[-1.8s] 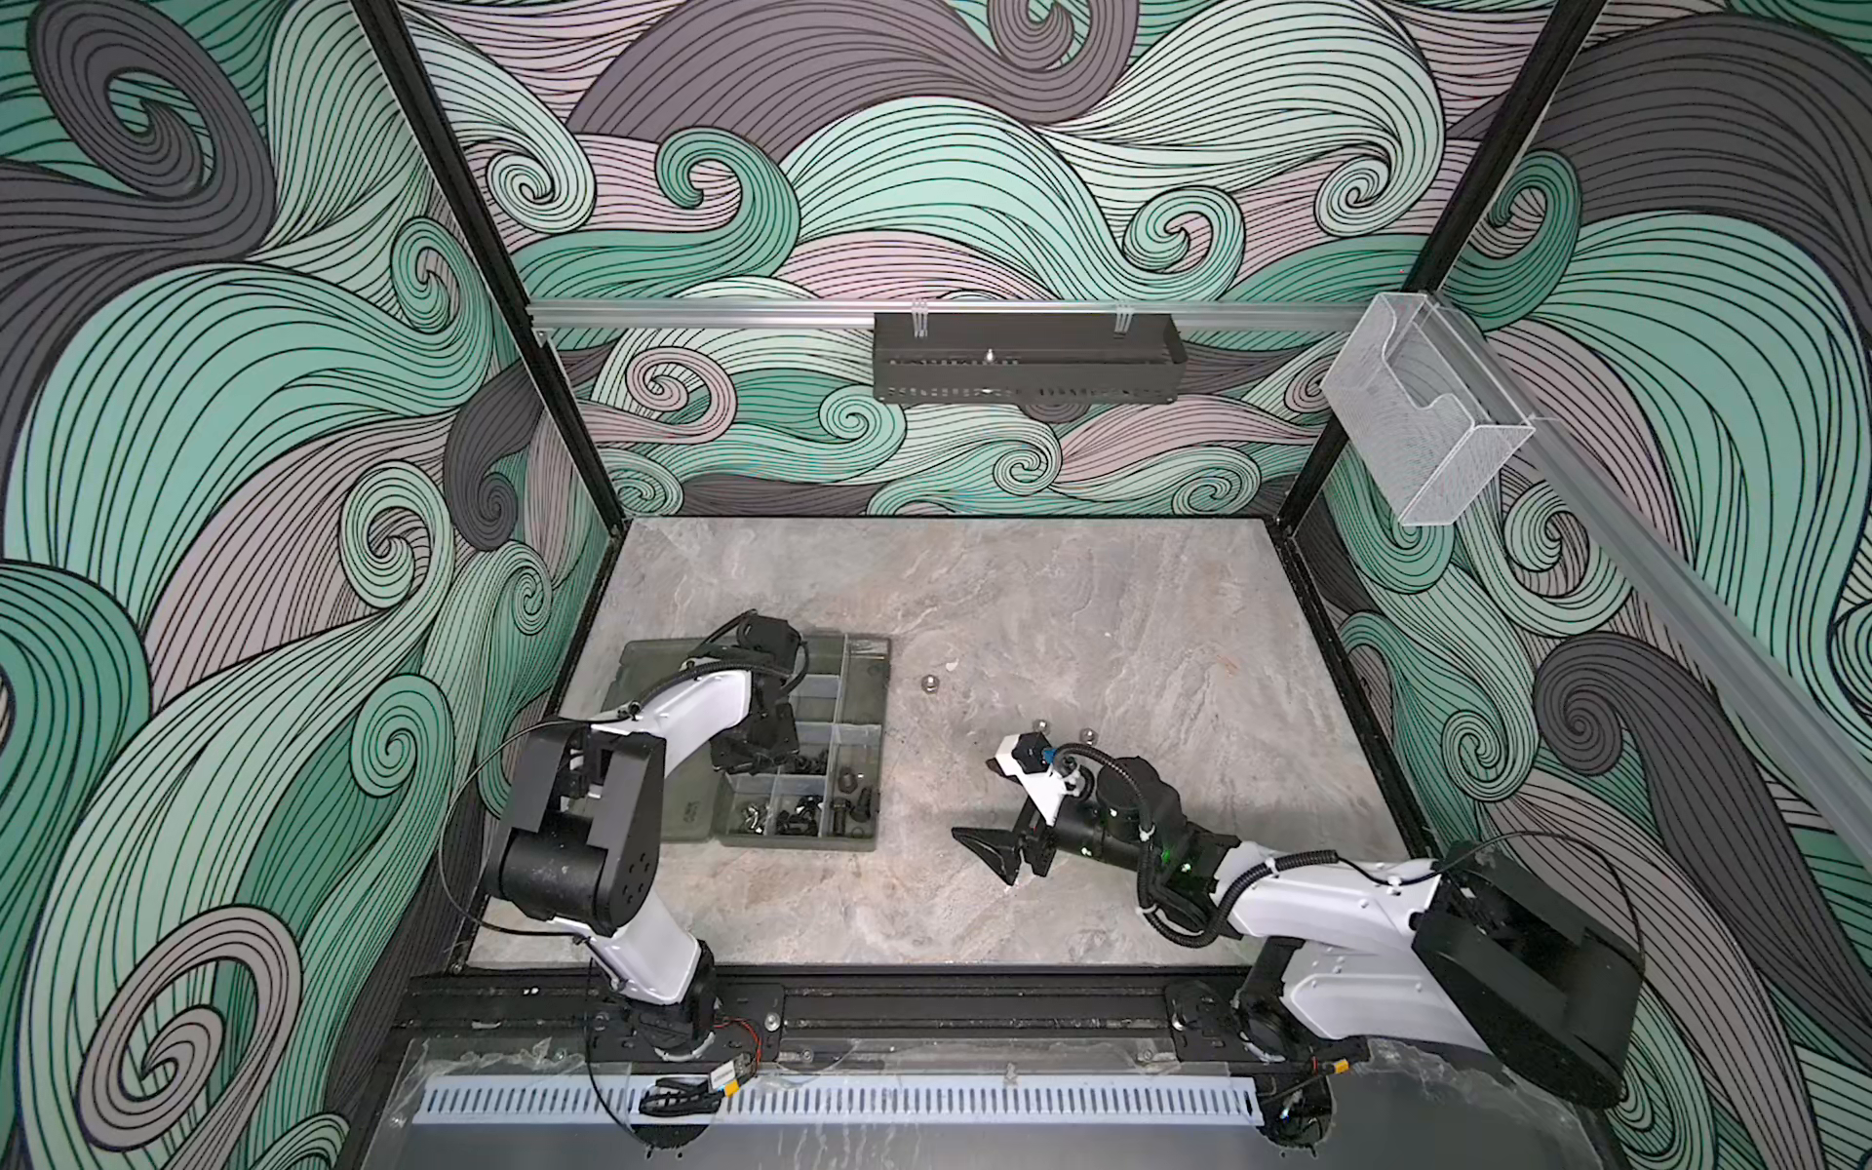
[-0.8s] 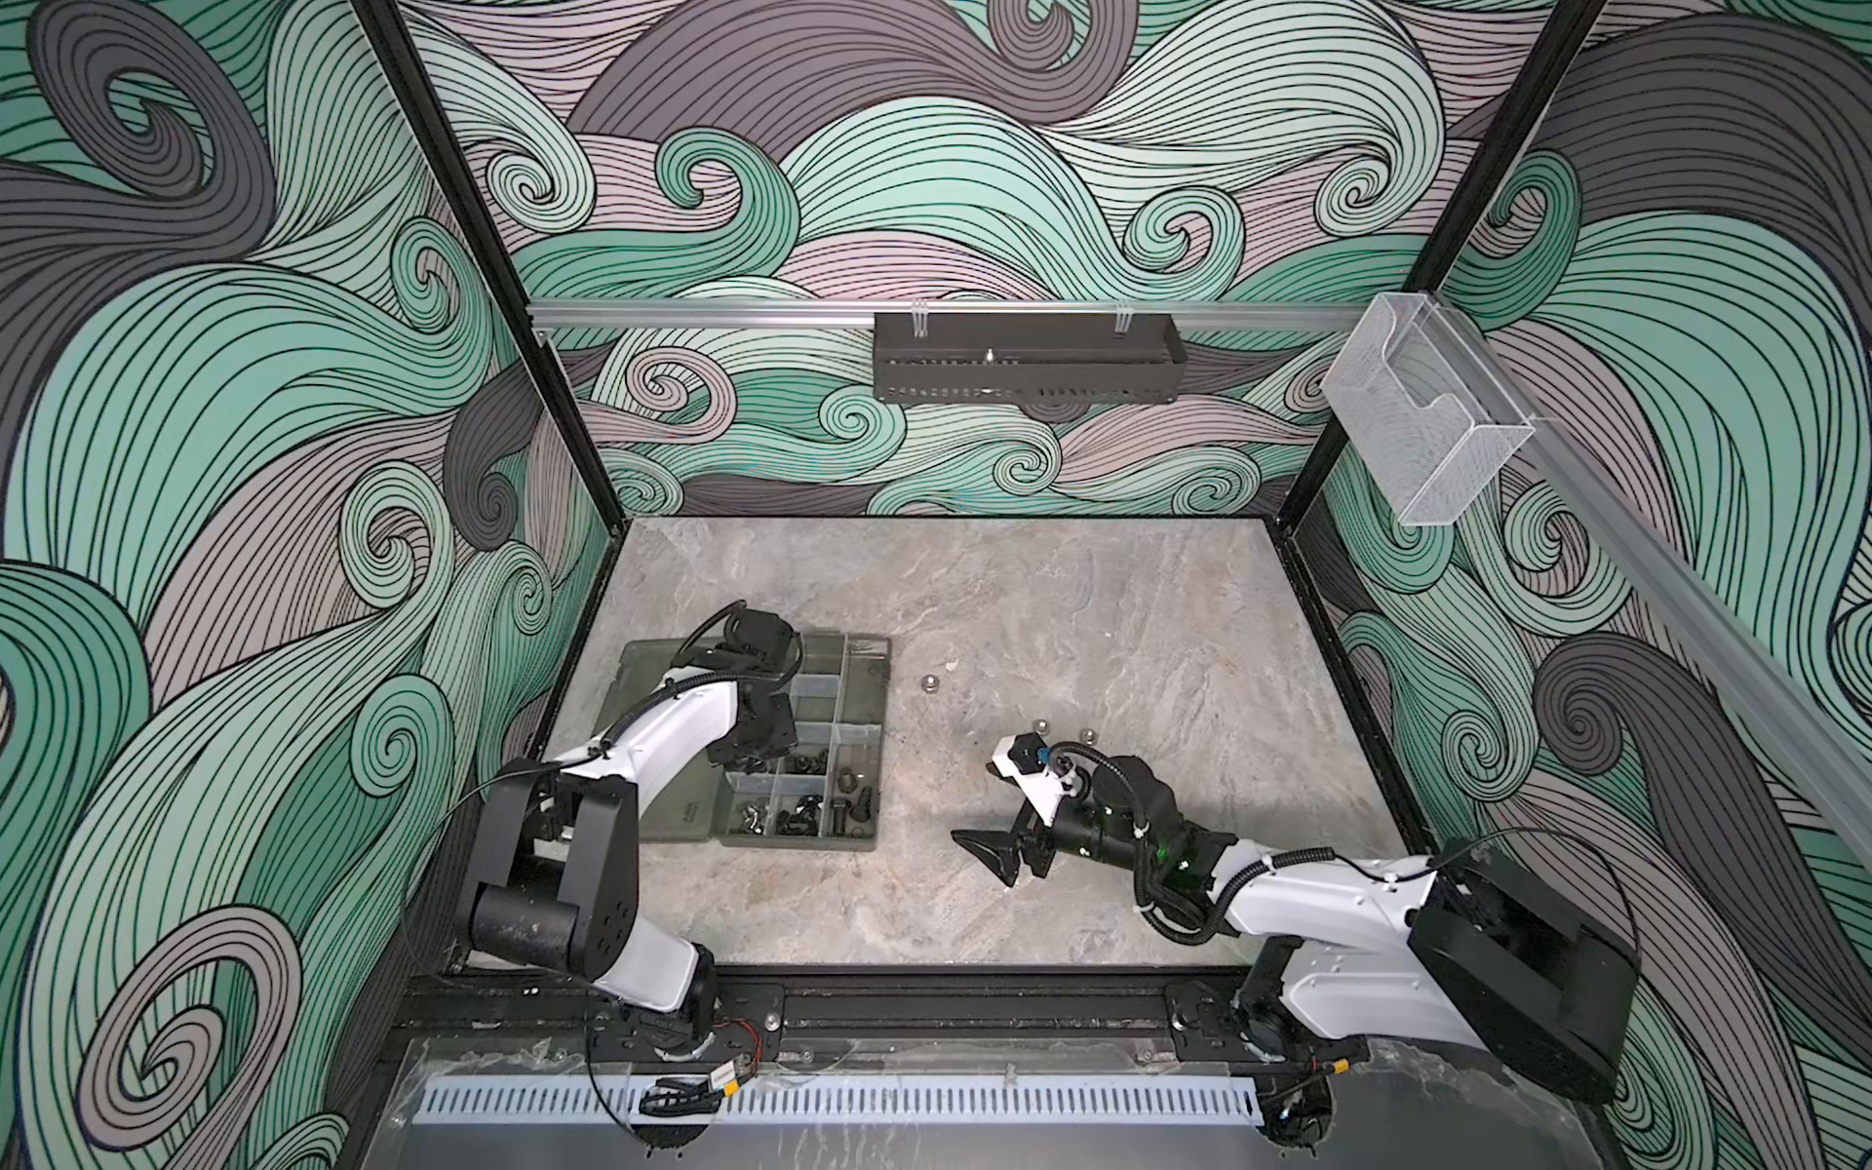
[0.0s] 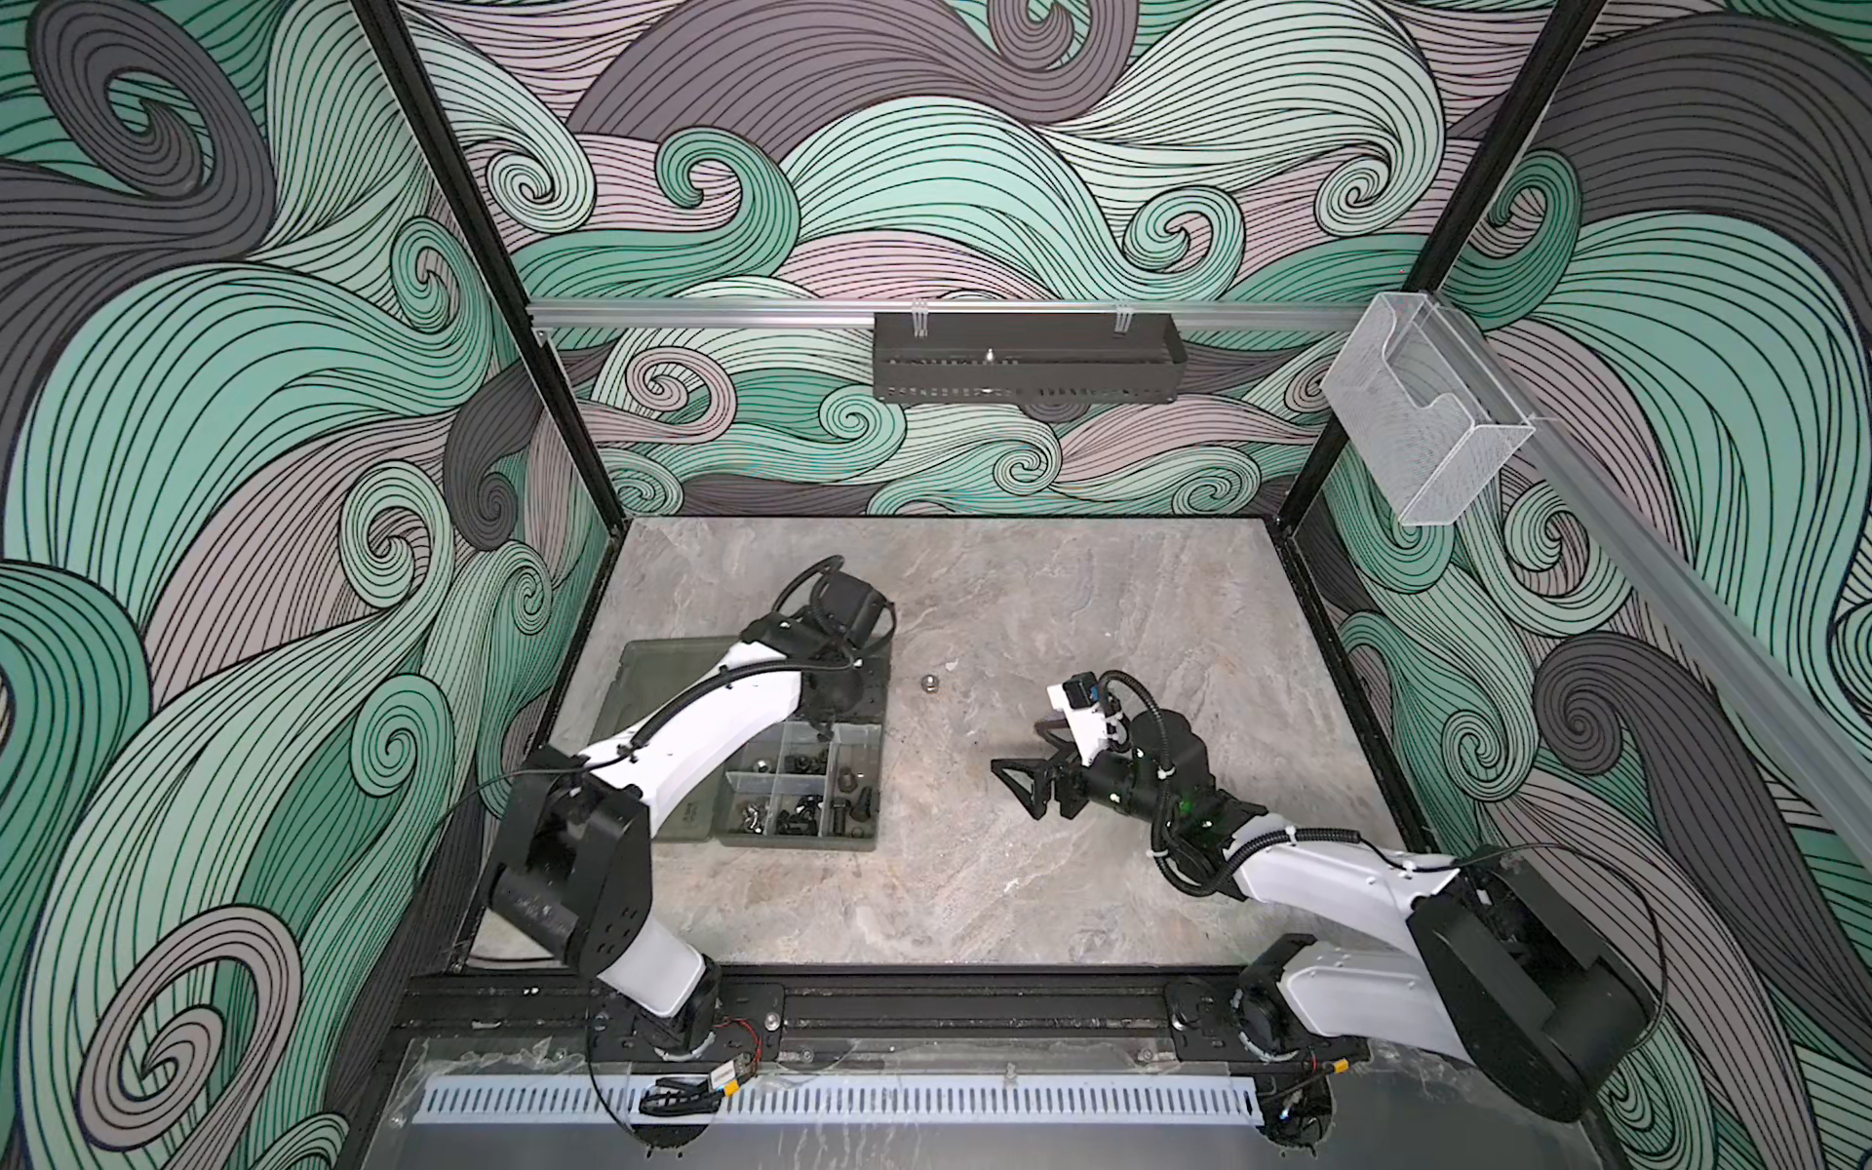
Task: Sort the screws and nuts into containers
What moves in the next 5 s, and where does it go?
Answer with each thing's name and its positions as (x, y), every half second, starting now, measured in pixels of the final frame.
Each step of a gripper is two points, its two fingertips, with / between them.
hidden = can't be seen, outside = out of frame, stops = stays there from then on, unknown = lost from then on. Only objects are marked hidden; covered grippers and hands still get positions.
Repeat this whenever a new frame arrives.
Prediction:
robot's left gripper: (848, 706)/(872, 705) (921, 685)/(947, 688) (921, 683)/(947, 687) (917, 683)/(942, 687) (920, 686)/(941, 689) (927, 684)/(940, 685) (924, 680)/(938, 681) (863, 714)/(877, 715) (749, 750)/(764, 747) stops
robot's right gripper: (992, 765)/(1035, 730) (1000, 759)/(1042, 729) (997, 765)/(1038, 735) (996, 769)/(1037, 739) (995, 770)/(1036, 740) (994, 769)/(1035, 739) (990, 775)/(1030, 743) (956, 830)/(989, 769) (940, 857)/(968, 783) stops

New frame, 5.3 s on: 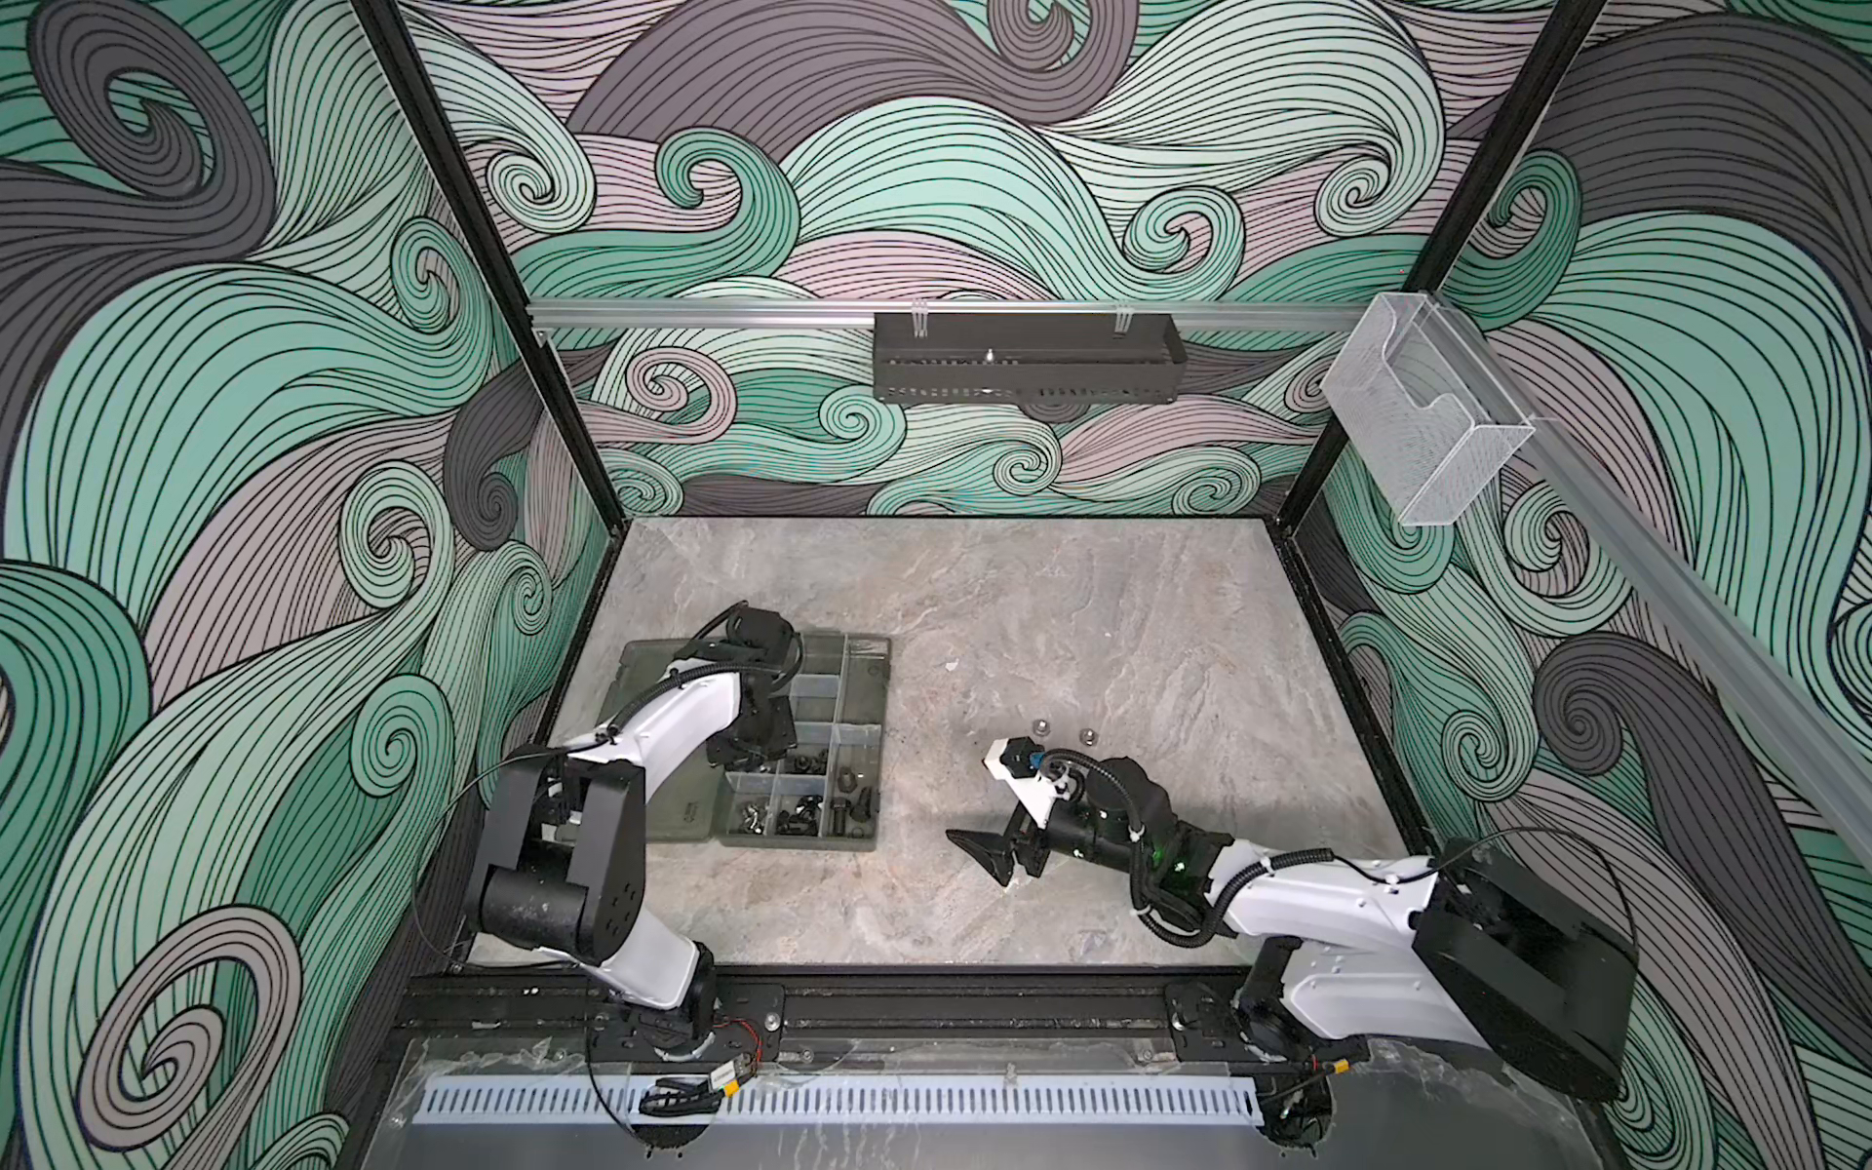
robot's left gripper: (748, 760)/(770, 754) (889, 705)/(912, 706) (1019, 715)/(1043, 719) (1036, 728)/(1061, 733) (1027, 727)/(1043, 732) (991, 729)/(1005, 733) (919, 682)/(933, 683) (772, 737)/(787, 735) (751, 754)/(765, 750) (750, 755)/(771, 750) (809, 736)/(832, 732)
robot's right gripper: (949, 832)/(984, 765) (1018, 752)/(1068, 721) (1048, 768)/(1101, 744) (1055, 765)/(1110, 744) (1056, 765)/(1110, 744) (1051, 770)/(1103, 750) (1032, 766)/(1081, 744) (1018, 765)/(1061, 737) stops

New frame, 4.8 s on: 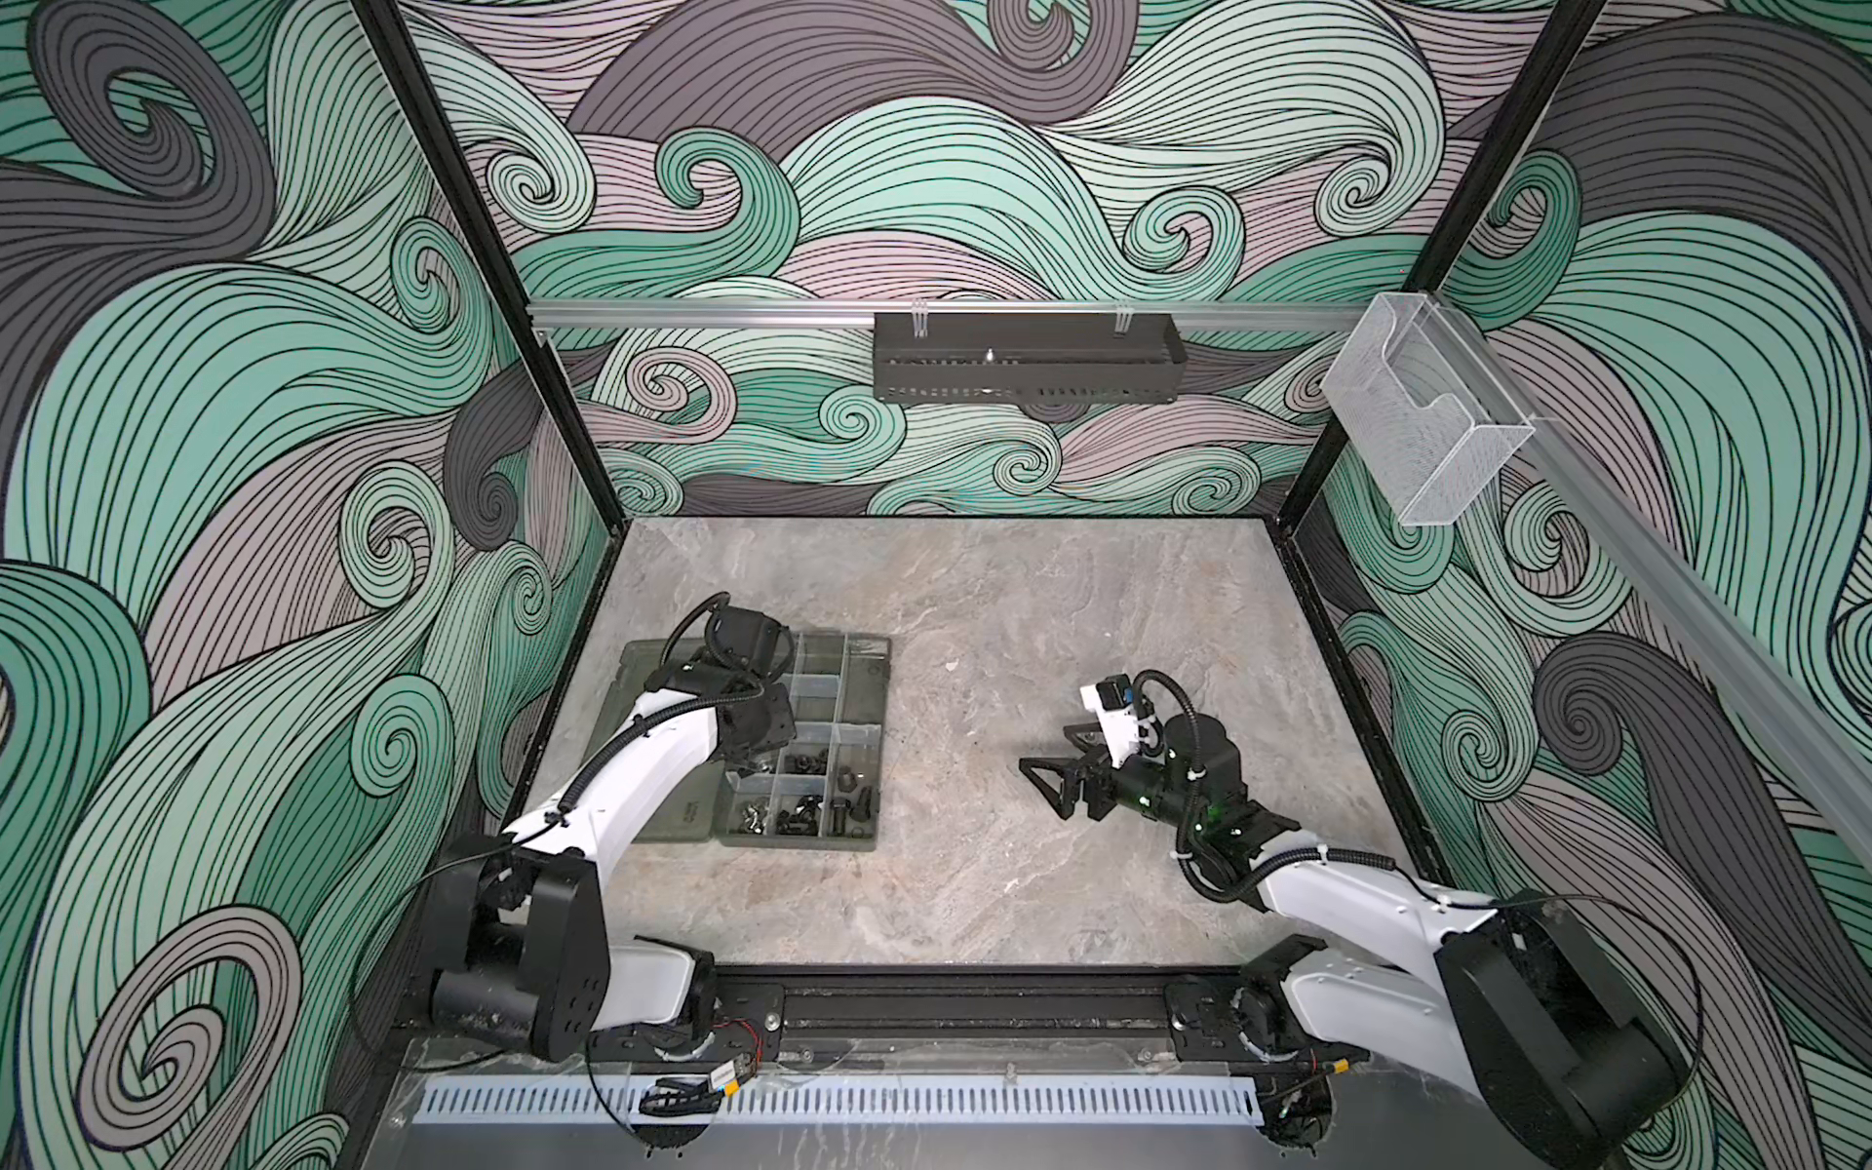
robot's left gripper: (754, 738)/(776, 732) (933, 742)/(957, 744) (1033, 765)/(1060, 773) (1055, 761)/(1082, 775) (1065, 761)/(1090, 777) (1055, 755)/(1070, 765) (1033, 741)/(1046, 747) (999, 717)/(1012, 722) (925, 710)/(939, 714) (794, 724)/(809, 723) (751, 745)/(766, 742)
robot's right gripper: (1021, 763)/(1063, 733) (1042, 750)/(1088, 734) (1077, 784)/(1121, 763) (1084, 792)/(1126, 768) (1085, 793)/(1127, 770) (1084, 793)/(1126, 771) (1082, 795)/(1124, 773) (1068, 800)/(1110, 784) (1035, 815)/(1074, 786) (1013, 845)/(1048, 788) (1000, 863)/(1036, 799)

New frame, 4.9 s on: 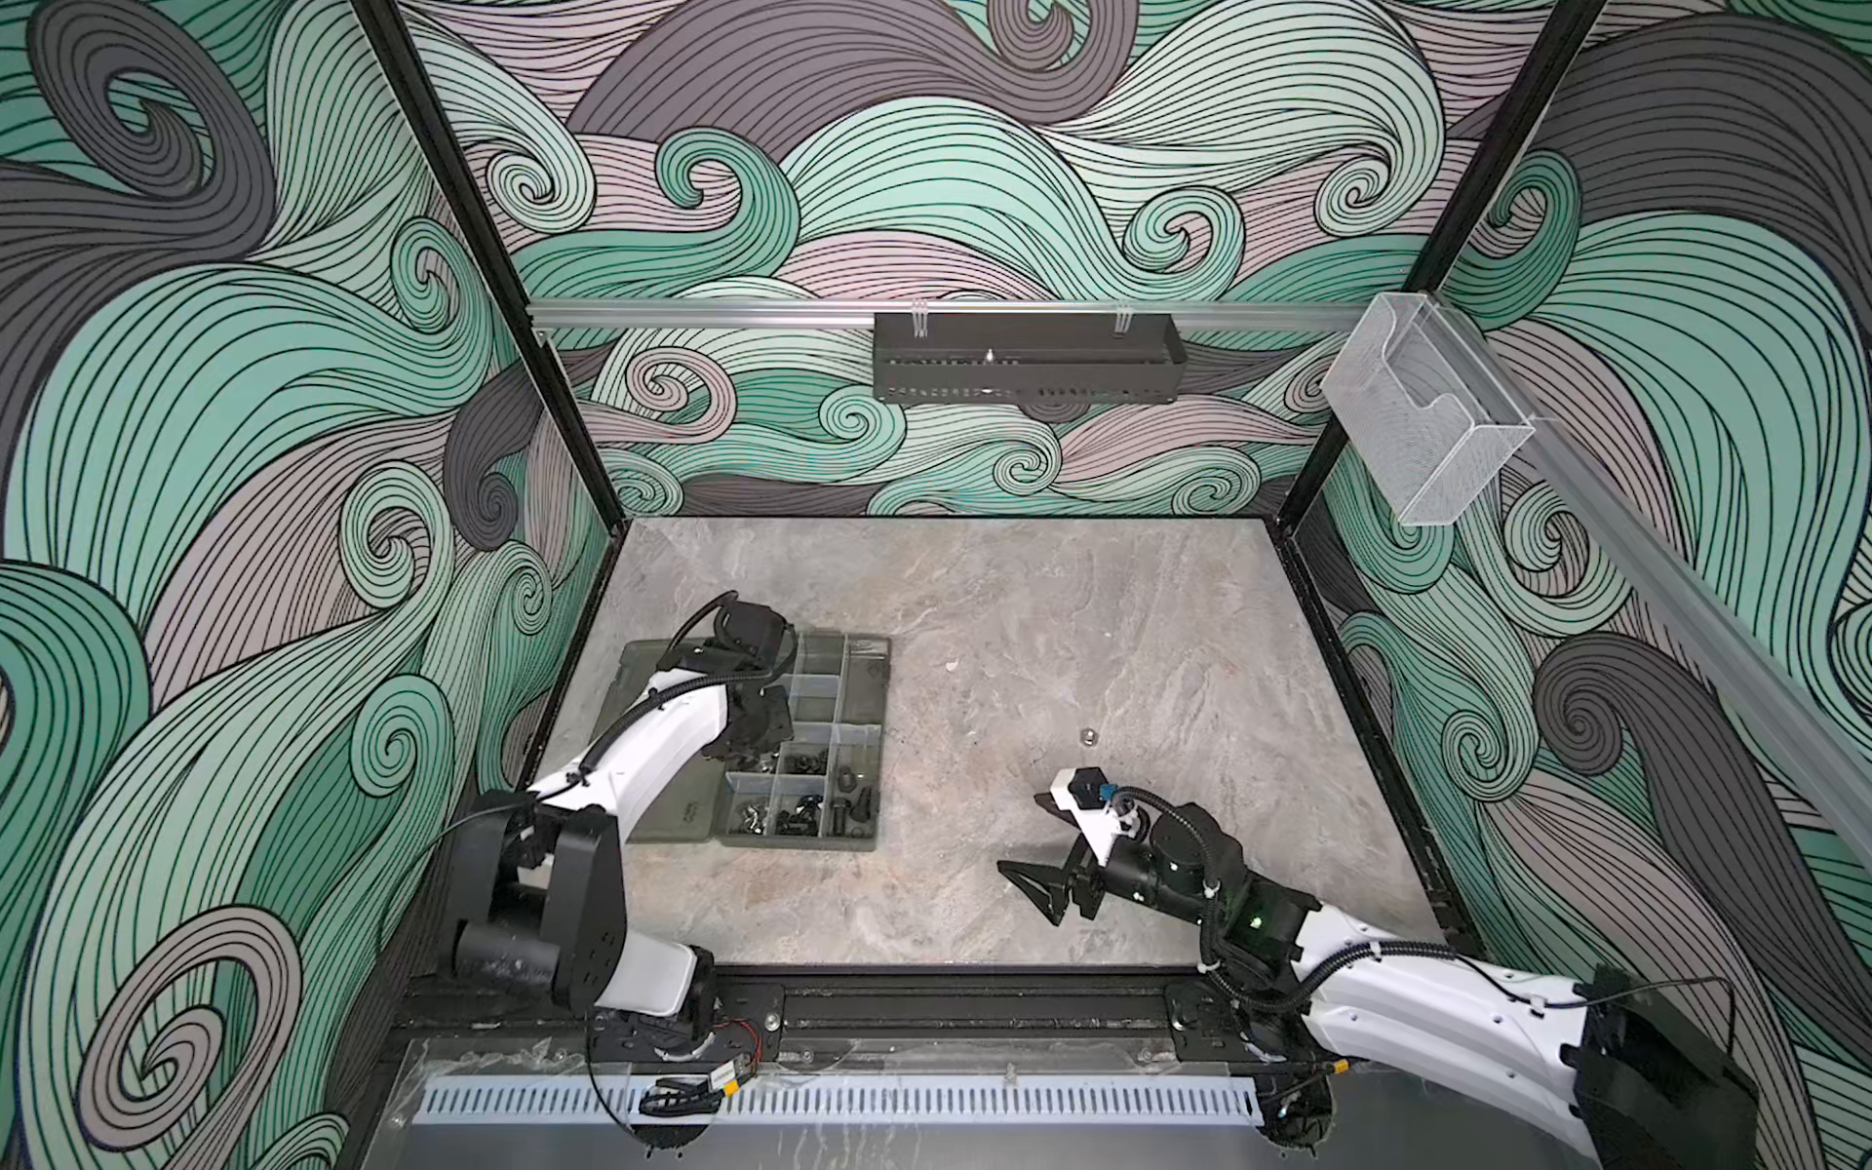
robot's left gripper: (750, 743)/(765, 740) (744, 757)/(763, 753) (739, 740)/(765, 733) (786, 725)/(812, 721) (947, 700)/(973, 705) (1053, 724)/(1078, 735) (1085, 729)/(1110, 742) (1079, 728)/(1097, 739) (1064, 719)/(1076, 725) (1001, 692)/(1013, 697) (781, 716)/(794, 714)
robot's right gripper: (999, 865)/(1035, 801) (1004, 852)/(1044, 790) (1002, 855)/(1043, 794) (1026, 821)/(1075, 773) (1083, 772)/(1141, 766) (1112, 754)/(1162, 764) (1107, 757)/(1156, 767) (1107, 756)/(1156, 766) (1106, 757)/(1154, 766) (1097, 762)/(1144, 769) (1015, 827)/(1054, 786)

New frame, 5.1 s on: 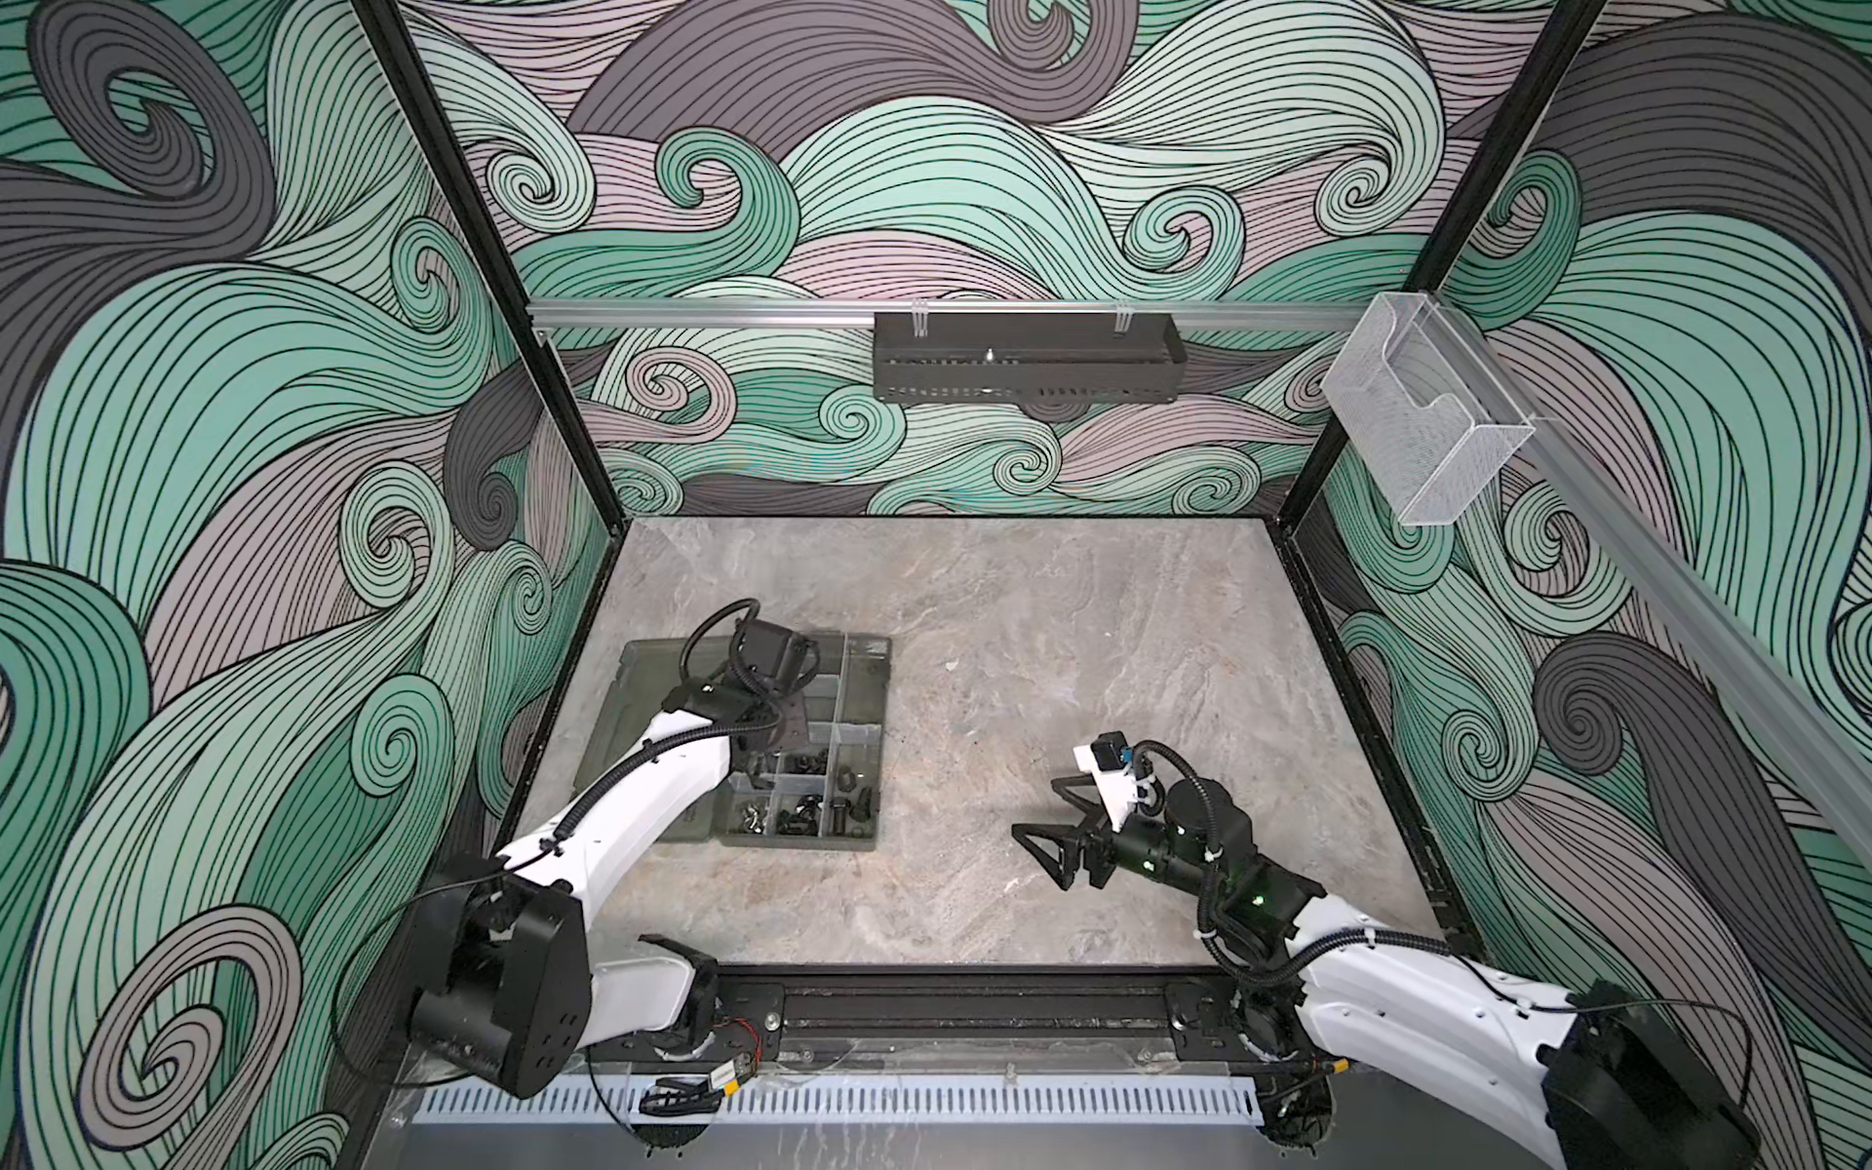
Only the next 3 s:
robot's left gripper: (765, 727)/(779, 725) (740, 758)/(755, 754) (731, 728)/(773, 716) (651, 729)/(721, 708) (641, 710)/(712, 687) (671, 684)/(738, 671) (674, 685)/(741, 673)
robot's right gripper: (1014, 828)/(1052, 786) (1015, 823)/(1056, 781) (1022, 808)/(1070, 774) (1159, 702)/(1235, 711) (1158, 700)/(1232, 701) (1149, 677)/(1220, 674) (1158, 662)/(1229, 664)

